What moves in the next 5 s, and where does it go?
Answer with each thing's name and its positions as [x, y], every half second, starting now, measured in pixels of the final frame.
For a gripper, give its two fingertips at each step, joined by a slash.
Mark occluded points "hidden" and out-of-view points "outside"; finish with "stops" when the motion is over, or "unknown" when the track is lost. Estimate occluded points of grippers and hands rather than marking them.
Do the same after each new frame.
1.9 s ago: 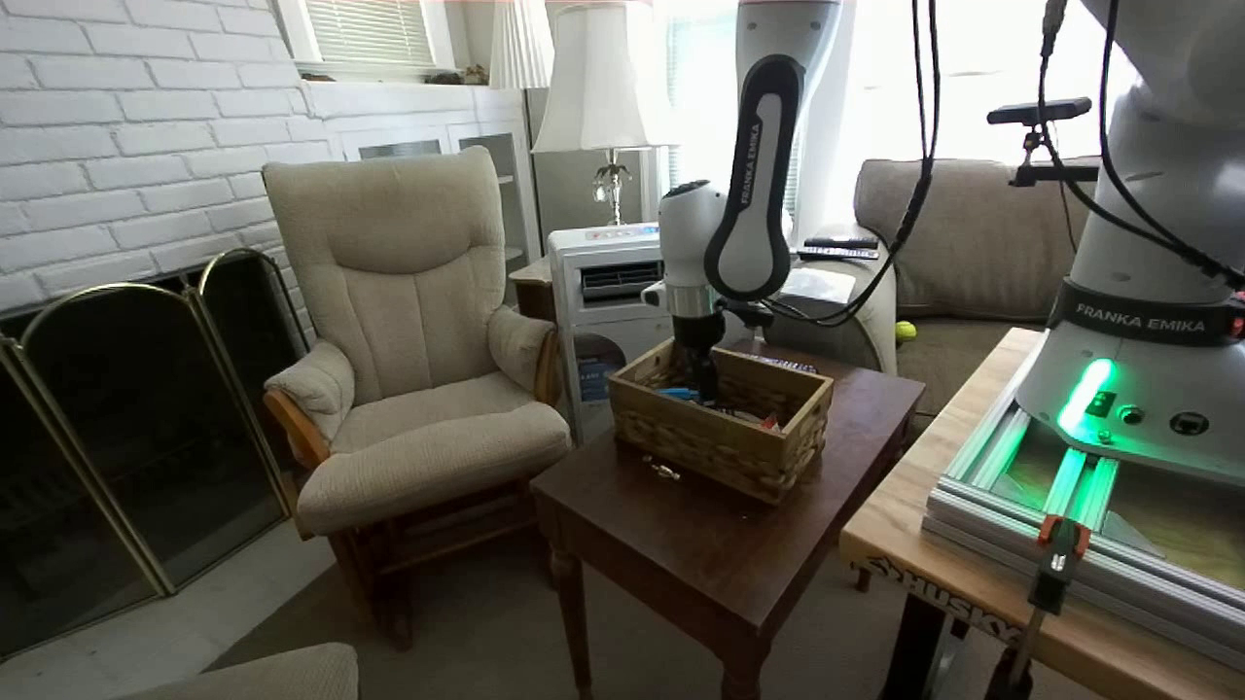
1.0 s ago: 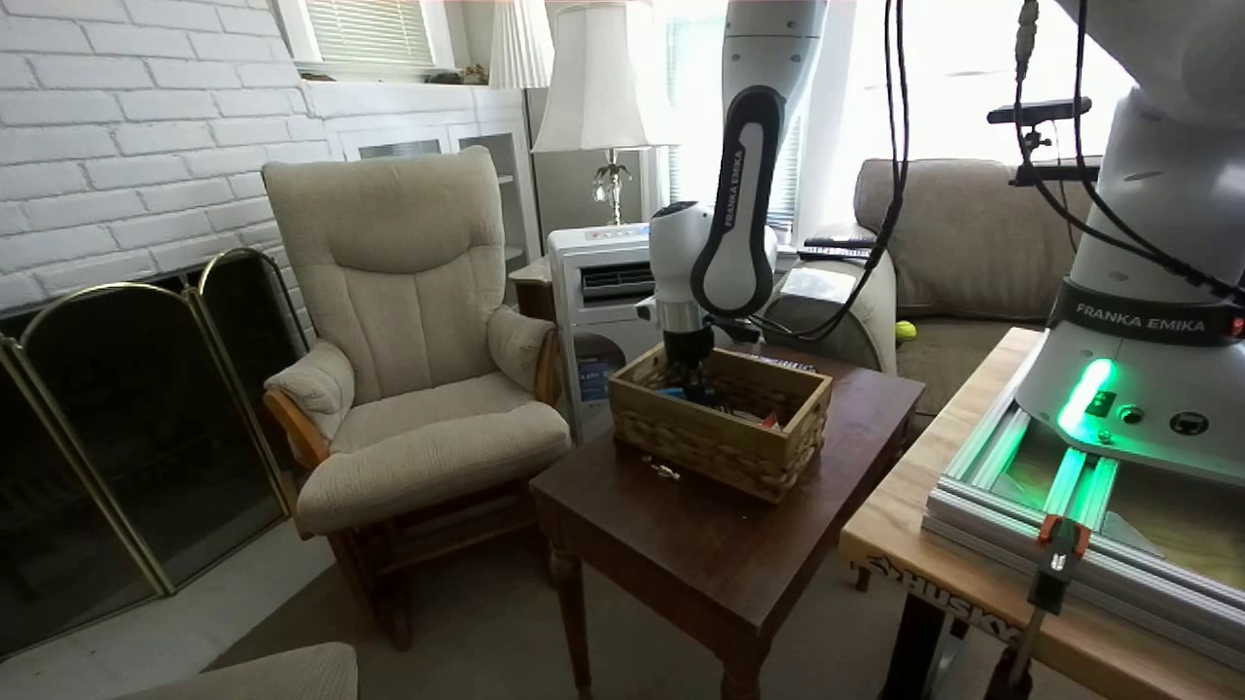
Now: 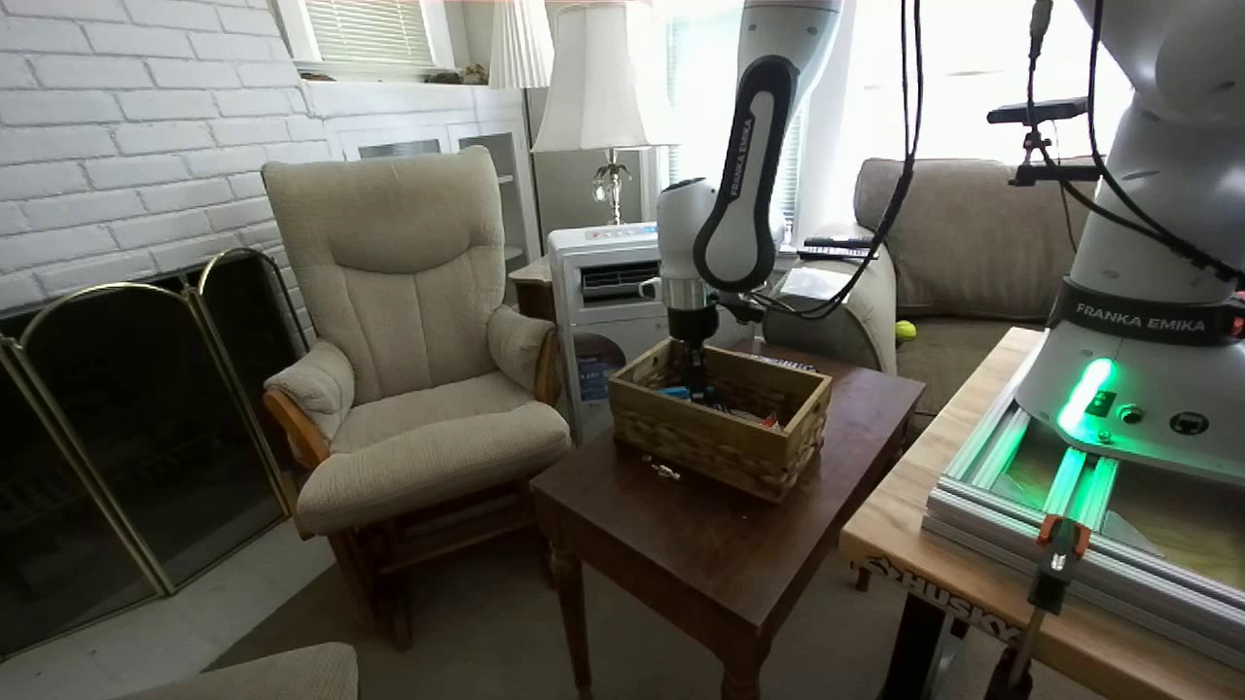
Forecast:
black remote control: [702, 406] [702, 406] [702, 406] [702, 406] [702, 406] [702, 406] [702, 406] [702, 406] [702, 401] [709, 386] [717, 373]
gripper: [696, 393]/[698, 408] [704, 372]/[709, 392] [710, 376]/[718, 401] [708, 386]/[717, 412] [697, 397]/[705, 425] [695, 402]/[703, 431] [701, 404]/[707, 430] [702, 410]/[706, 426] [709, 399]/[712, 415] [714, 385]/[717, 401] [719, 375]/[724, 391]

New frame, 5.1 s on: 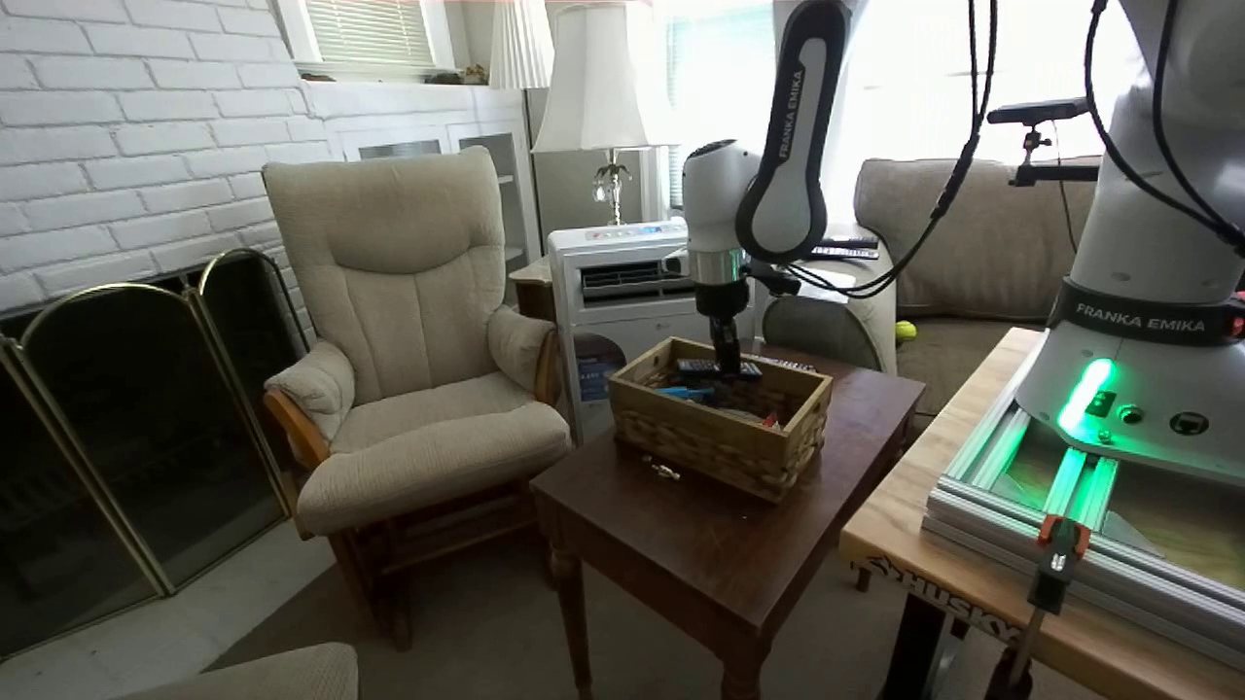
black remote control: [720, 369] [734, 342] [741, 317] [744, 316] [745, 331] [749, 352] hidden hidden hidden hidden hidden
gripper: [723, 370]/[728, 385] [737, 341]/[742, 356] [748, 320]/[746, 332] [752, 305]/[745, 315] [755, 332]/[746, 343] [762, 354]/[752, 366] [761, 368]/[752, 380] [758, 373]/[747, 387] [758, 362]/[741, 384] [765, 330]/[747, 350] [778, 291]/[763, 308]

